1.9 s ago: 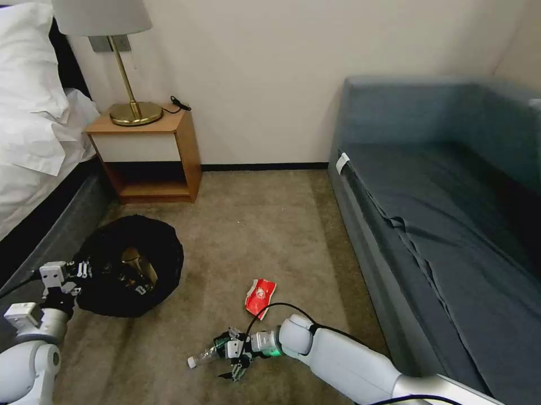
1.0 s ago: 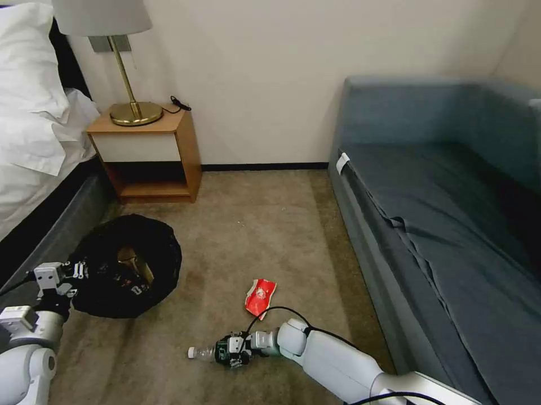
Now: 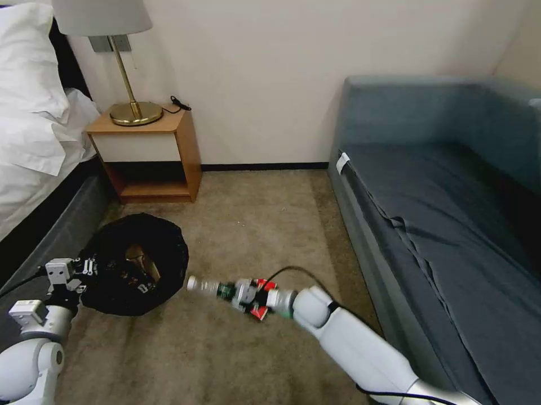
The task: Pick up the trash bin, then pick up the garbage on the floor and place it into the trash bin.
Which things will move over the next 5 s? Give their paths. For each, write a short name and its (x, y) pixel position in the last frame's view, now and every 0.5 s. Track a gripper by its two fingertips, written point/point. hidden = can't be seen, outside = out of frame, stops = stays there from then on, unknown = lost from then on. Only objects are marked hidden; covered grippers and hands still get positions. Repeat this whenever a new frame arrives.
trash bin with black liner: (134, 264) (145, 263) (153, 262) (149, 261) (150, 261) (146, 262) (141, 263) (139, 264) (140, 267) stops
clear plastic bottle with green label: (216, 289) (203, 245) (183, 214) (155, 242) (160, 256) (157, 266) (155, 276) (153, 282) (155, 285) stops
robot's left gripper: (93, 246)/(95, 246) (102, 242)/(104, 242) (116, 245)/(118, 245) (110, 244)/(112, 244) (112, 244)/(114, 244) (114, 248)/(116, 248) (105, 246)/(108, 246) (99, 246)/(101, 246) (97, 250)/(99, 249) (104, 248)/(106, 248) (105, 249)/(107, 249)
robot's right gripper: (223, 289)/(221, 298) (250, 229)/(247, 237) (193, 206)/(190, 215) (165, 241)/(162, 249) (176, 251)/(174, 259) (163, 243)/(159, 272) (186, 217)/(174, 250) (257, 237)/(238, 258) (259, 277)/(240, 297) (263, 287)/(244, 307) (261, 286)/(244, 305)

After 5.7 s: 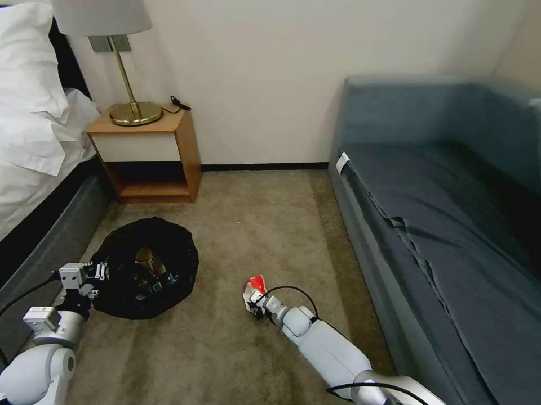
trash bin with black liner: (144, 268) (144, 268) (144, 268) (145, 268) (147, 268) (148, 268) (147, 267) (142, 255) (143, 255) (147, 262) (143, 263)
clear plastic bottle with green label: (158, 286) (159, 285) (159, 285) (160, 284) hidden hidden (156, 282) (153, 269) hidden hidden hidden
red and white wrapper: (255, 294) (246, 262) (237, 231) (213, 223) (167, 247) (149, 267) (150, 283) (151, 265) (152, 259) (153, 261) (148, 264)
robot's left gripper: (105, 249)/(108, 249) (103, 248)/(106, 248) (105, 250)/(108, 250) (109, 249)/(112, 249) (108, 251)/(111, 251) (110, 251)/(112, 251) (108, 252)/(111, 252) (98, 244)/(100, 243) (111, 255)/(112, 254) (107, 260)/(116, 252) (87, 271)/(112, 255)
robot's right gripper: (252, 298)/(249, 303) (251, 289)/(251, 289) (245, 244)/(245, 244) (199, 225)/(199, 225) (147, 260)/(147, 260) (159, 262)/(152, 273) (186, 209)/(160, 237) (256, 188)/(227, 207) (270, 225)/(242, 243) (273, 227)/(245, 245) (279, 227)/(250, 242)

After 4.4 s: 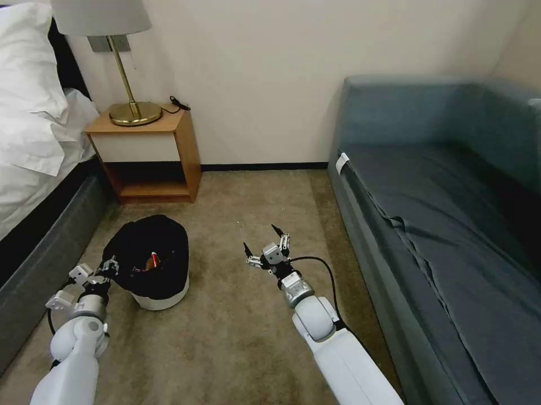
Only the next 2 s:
robot's left gripper: (110, 258)/(117, 253) (93, 269)/(114, 254) (64, 270)/(99, 256) (62, 251)/(103, 243) (73, 249)/(113, 244)
robot's right gripper: (272, 227)/(244, 245) (277, 227)/(248, 243) (281, 228)/(251, 241) (297, 235)/(266, 242) (302, 235)/(272, 241)

